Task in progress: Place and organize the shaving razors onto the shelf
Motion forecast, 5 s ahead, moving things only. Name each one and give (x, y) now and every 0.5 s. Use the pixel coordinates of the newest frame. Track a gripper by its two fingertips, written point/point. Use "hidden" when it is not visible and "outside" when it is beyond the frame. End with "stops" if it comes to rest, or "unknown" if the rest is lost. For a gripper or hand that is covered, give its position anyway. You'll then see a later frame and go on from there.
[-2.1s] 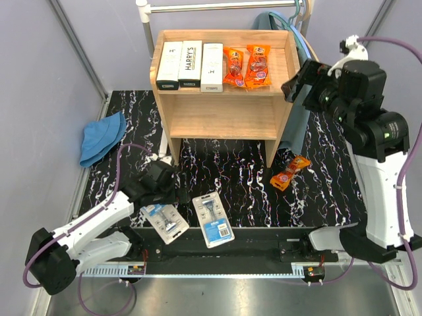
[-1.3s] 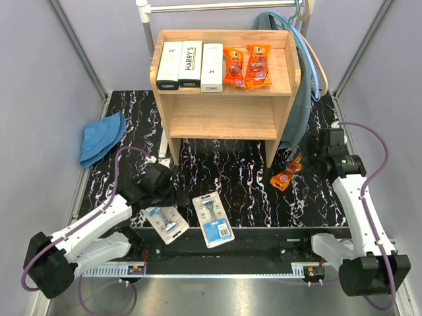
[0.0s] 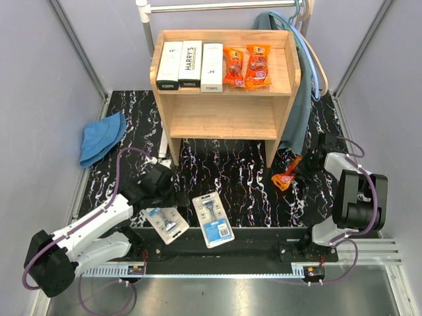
orange razor bag: (288, 174) (288, 171) (274, 176) (238, 199) (221, 205) (223, 207) (223, 203) (226, 199) (227, 198) (229, 199) (228, 180)
robot's left gripper: (167, 203)/(188, 202) (168, 204)/(189, 202) (183, 196)/(202, 194) (208, 195)/(223, 192) (219, 195)/(228, 193) (221, 197)/(221, 197) (219, 192)/(220, 191) (224, 189)/(224, 188) (224, 188)/(224, 188) (212, 184)/(225, 184) (170, 187)/(193, 183)
robot's right gripper: (292, 173)/(293, 175) (294, 170)/(294, 170) (275, 176)/(275, 176) (238, 199)/(238, 199) (220, 205)/(220, 205) (216, 206)/(222, 206) (225, 203)/(235, 201) (229, 205)/(236, 205) (229, 203)/(229, 203) (232, 204)/(232, 204) (235, 199)/(235, 199)

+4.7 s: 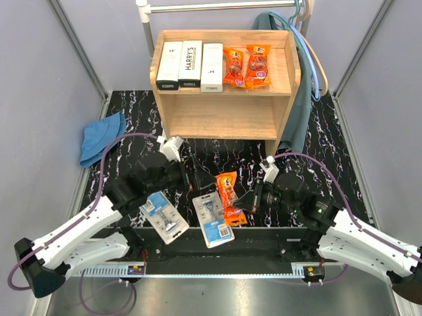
orange razor bag: (231, 199) (227, 169) (226, 133) (245, 82) (275, 59) (279, 53) (277, 55) (276, 59) (277, 64) (280, 66) (280, 66)
robot's left gripper: (199, 180)/(216, 179) (168, 189)/(191, 185) (169, 193)/(191, 189) (169, 195)/(192, 191) (169, 197)/(191, 194) (170, 196)/(192, 193) (172, 196)/(194, 193) stops
robot's right gripper: (234, 204)/(234, 204) (234, 188)/(234, 188) (227, 138)/(227, 138) (252, 86)/(252, 86) (280, 68)/(280, 68) (278, 62)/(278, 62) (286, 57)/(286, 57) (272, 64)/(274, 65) (270, 57)/(295, 60) (276, 65)/(302, 69) (284, 115)/(309, 118)

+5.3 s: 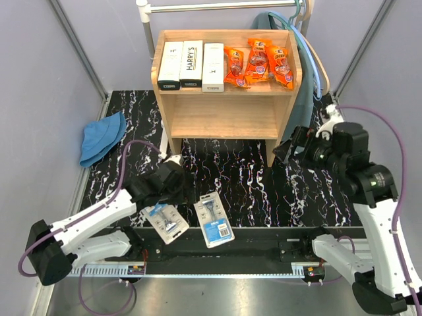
blue razor blister pack: (213, 220) (213, 220) (214, 220) (216, 220) (217, 218) (218, 203) (218, 188) (215, 184) stops
robot's left gripper: (176, 199)/(199, 198) (194, 205)/(216, 206) (207, 214)/(222, 215) (214, 214)/(221, 215) (220, 213)/(220, 213) (220, 199)/(221, 199) (216, 181)/(217, 181) (215, 179)/(215, 179) (216, 176)/(217, 176) (204, 178)/(223, 175) (186, 179)/(209, 174)
robot's right gripper: (275, 151)/(296, 155) (265, 189)/(281, 198) (264, 192)/(278, 201) (263, 196)/(276, 206) (260, 198)/(273, 207) (255, 195)/(267, 204) (228, 205)/(242, 209) (217, 205)/(227, 207) (222, 201)/(223, 201) stops

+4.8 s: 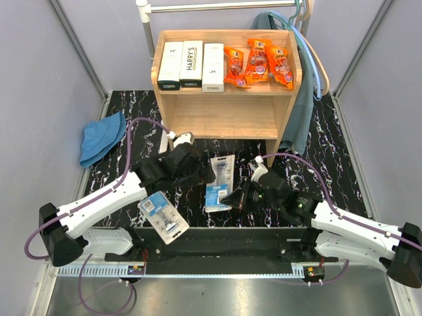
blue razor blister pack: (220, 184) (211, 177) (193, 164) (192, 146) (191, 127) (190, 115) stops
robot's left gripper: (190, 180)/(214, 176) (150, 179)/(173, 171) (130, 192)/(152, 182) (131, 191)/(153, 182) (131, 191)/(154, 182) (132, 191)/(154, 182) (132, 191)/(154, 182) (133, 191)/(155, 182) (137, 188)/(158, 179) (149, 168)/(166, 161) (149, 175)/(166, 167)
robot's right gripper: (224, 202)/(224, 202) (216, 196)/(216, 196) (200, 184)/(200, 184) (196, 168)/(196, 168) (197, 147)/(198, 147) (194, 134)/(194, 134) (190, 127)/(191, 127) (188, 125)/(196, 130) (189, 124)/(200, 131) (191, 126)/(202, 134) (193, 144)/(206, 152)

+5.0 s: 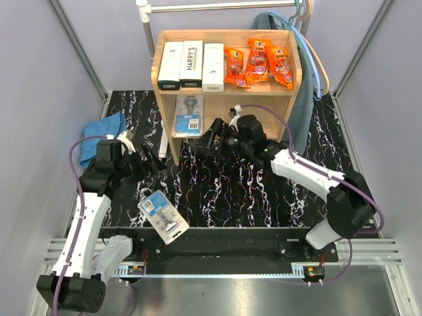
blue razor blister pack: (164, 217) (164, 217) (164, 217) (164, 217) (164, 217) (166, 215) (166, 212) (174, 203) (185, 197) (187, 194) (187, 193)
robot's left gripper: (149, 175)/(166, 167) (148, 185)/(165, 174) (153, 201)/(167, 191) (159, 208)/(174, 201) (156, 219)/(168, 211) (164, 213)/(165, 212) (165, 211)/(165, 210) (170, 201)/(171, 200) (185, 196)/(185, 195) (186, 192)/(187, 192) (185, 192)/(186, 191)
robot's right gripper: (193, 144)/(206, 152) (199, 179)/(212, 185) (212, 193)/(225, 200) (212, 194)/(225, 201) (213, 195)/(225, 202) (213, 196)/(225, 204) (213, 196)/(224, 204) (201, 202)/(214, 209) (189, 208)/(201, 213) (194, 210)/(202, 214) (197, 211)/(200, 212)

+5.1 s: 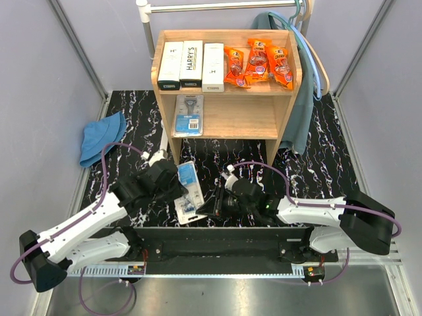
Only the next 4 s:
blue razor blister pack: (187, 193) (189, 195) (192, 197) (190, 197) (188, 189) (201, 170) (218, 151) (219, 136) (217, 132)
robot's left gripper: (185, 191)/(186, 191) (184, 191)/(186, 191) (174, 191)/(194, 183) (161, 187)/(182, 178) (143, 187)/(166, 178) (142, 188)/(166, 178) (147, 188)/(171, 179) (154, 188)/(177, 180) (166, 185)/(188, 179)
robot's right gripper: (197, 212)/(199, 213) (196, 212)/(196, 213) (199, 214)/(200, 214) (200, 215)/(201, 215) (197, 213)/(198, 213) (212, 194)/(212, 194) (226, 168)/(226, 168) (222, 154)/(222, 154) (220, 150)/(220, 150)

